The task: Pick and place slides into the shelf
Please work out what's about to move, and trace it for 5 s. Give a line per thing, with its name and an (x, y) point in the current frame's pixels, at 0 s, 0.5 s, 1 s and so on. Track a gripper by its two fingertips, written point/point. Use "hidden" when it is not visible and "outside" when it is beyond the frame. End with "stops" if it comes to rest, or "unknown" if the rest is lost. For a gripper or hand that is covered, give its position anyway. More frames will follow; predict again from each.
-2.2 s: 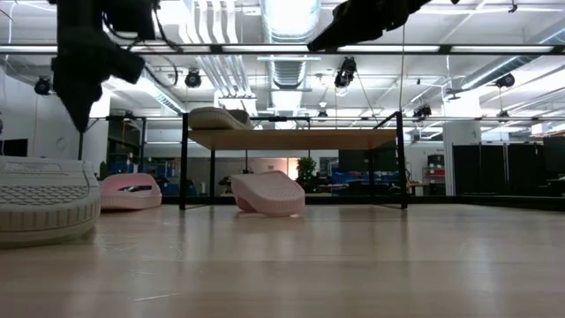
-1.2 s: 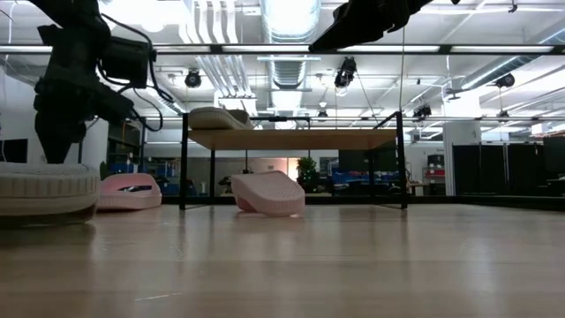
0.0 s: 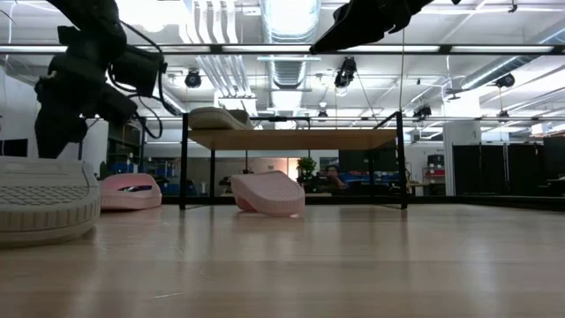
white slide sandal: (44, 201) (44, 201) (44, 201) (43, 201) (50, 197) (106, 167) (190, 100) (232, 27) (254, 0) (290, 0) (306, 0)
robot's left gripper: (41, 164)/(45, 144) (42, 174)/(51, 152) (28, 181)/(42, 150) (29, 171)/(36, 157) (35, 161)/(36, 159) (98, 114)/(98, 113) (116, 56)/(116, 55) (158, 12)/(157, 12) outside outside outside
robot's right gripper: (315, 49)/(312, 50) (322, 59)/(318, 60) (322, 60)/(318, 61) (322, 60)/(318, 61) (322, 62)/(319, 62) (331, 30)/(329, 32) (334, 19)/(332, 22) outside outside outside outside

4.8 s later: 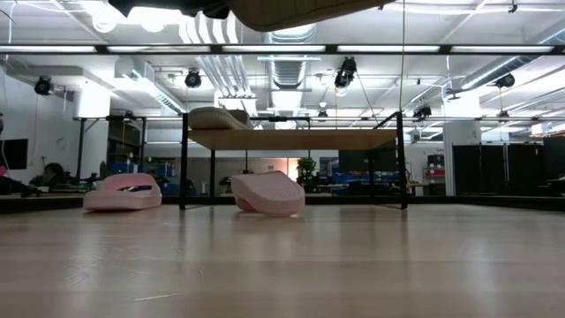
white slide sandal: (311, 0) (298, 0) (291, 0) (300, 8) (309, 16) (305, 35) (293, 60) (290, 47) (291, 41) (289, 38) (289, 36)
robot's left gripper: outside outside outside outside outside outside (188, 11)/(187, 6) (226, 36)/(226, 46) (242, 47)/(242, 60) (244, 52)/(243, 65) (247, 65)/(246, 69)
robot's right gripper: outside outside outside outside outside (299, 31)/(299, 31) (297, 59)/(297, 59) (288, 43)/(288, 43) (284, 37)/(284, 37) (283, 36)/(283, 36) (277, 31)/(277, 31)

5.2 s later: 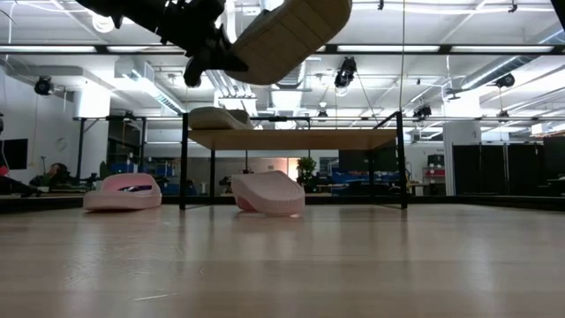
white slide sandal: (290, 35) (282, 27) (276, 19) (271, 12) (270, 11) (273, 14) (276, 32) (278, 55) (280, 78) (298, 78) (292, 86)
robot's left gripper: (245, 64)/(245, 65) (241, 58)/(241, 60) (245, 49)/(245, 51) (248, 42)/(248, 44) (249, 39)/(249, 41) (249, 38)/(249, 43) (206, 17)/(211, 13) outside outside (190, 0)/outside (208, 23)/(208, 15)
robot's right gripper: (277, 30)/(277, 30) outside outside outside outside outside outside (305, 29)/(306, 27) (294, 61)/(295, 58) (301, 63)/(302, 60) (298, 72)/(299, 69)

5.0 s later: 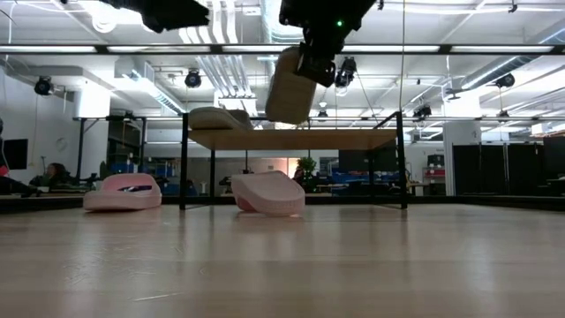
white slide sandal: (292, 86) (290, 77) (285, 72) (282, 69) (278, 68) (284, 57) (294, 39) (298, 28) (304, 22) (307, 21) (297, 36)
robot's left gripper: (208, 23)/(208, 15) (241, 45)/(241, 53) (271, 50)/(273, 64) (276, 54)/(280, 67) (278, 57)/(278, 60) (277, 57)/(277, 60) (289, 25)/(289, 29) (291, 12)/(291, 15) (297, 4)/(297, 9) (303, 9)/(303, 13) (273, 5)/(273, 13)
robot's right gripper: (298, 72)/(299, 69) (298, 59)/(298, 57) (296, 52)/(296, 49) (293, 50)/(293, 48) (294, 43)/(295, 39) outside (315, 7)/(315, 2) (306, 22)/(306, 14) (306, 26)/(307, 18) (310, 28)/(310, 27) (307, 31)/(308, 31)

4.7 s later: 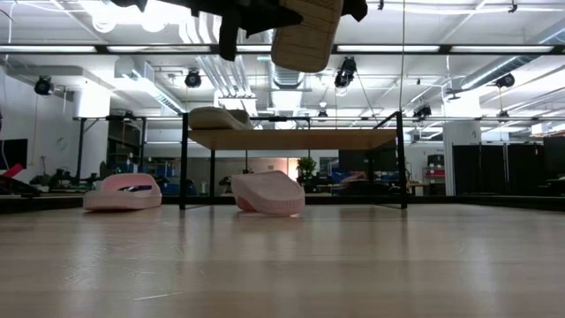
white slide sandal: (306, 22) (291, 45) (279, 76) (273, 101) (274, 110) (273, 118) stops
robot's left gripper: (301, 5)/(300, 11) outside/(244, 1) outside outside outside outside outside outside outside stops
robot's right gripper: (309, 27)/(309, 27) (304, 38)/(304, 38) (286, 76)/(286, 76) (278, 95)/(278, 95) (282, 103)/(282, 103) (283, 110)/(283, 110) (279, 115)/(279, 115) (277, 113)/(277, 113) (274, 113)/(274, 113) (275, 115)/(278, 108) (271, 104)/(275, 96)

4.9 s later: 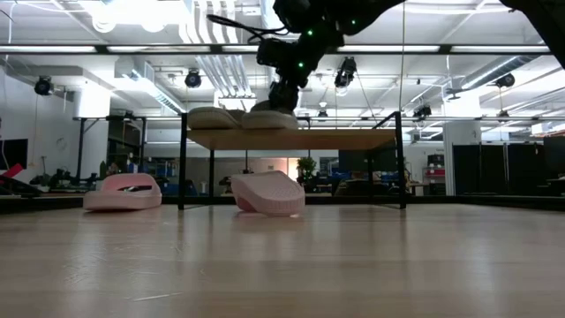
robot's left gripper: outside outside outside outside outside outside outside outside outside outside (189, 16)/(191, 12)
robot's right gripper: (272, 105)/(275, 97) (270, 105)/(274, 96) (275, 111)/(280, 99) (270, 111)/(275, 100) (293, 100)/(296, 95) (299, 119)/(299, 119) (299, 126)/(299, 126) (296, 125)/(296, 125) (299, 119)/(300, 119) (306, 92)/(309, 90) (314, 28)/(313, 29)

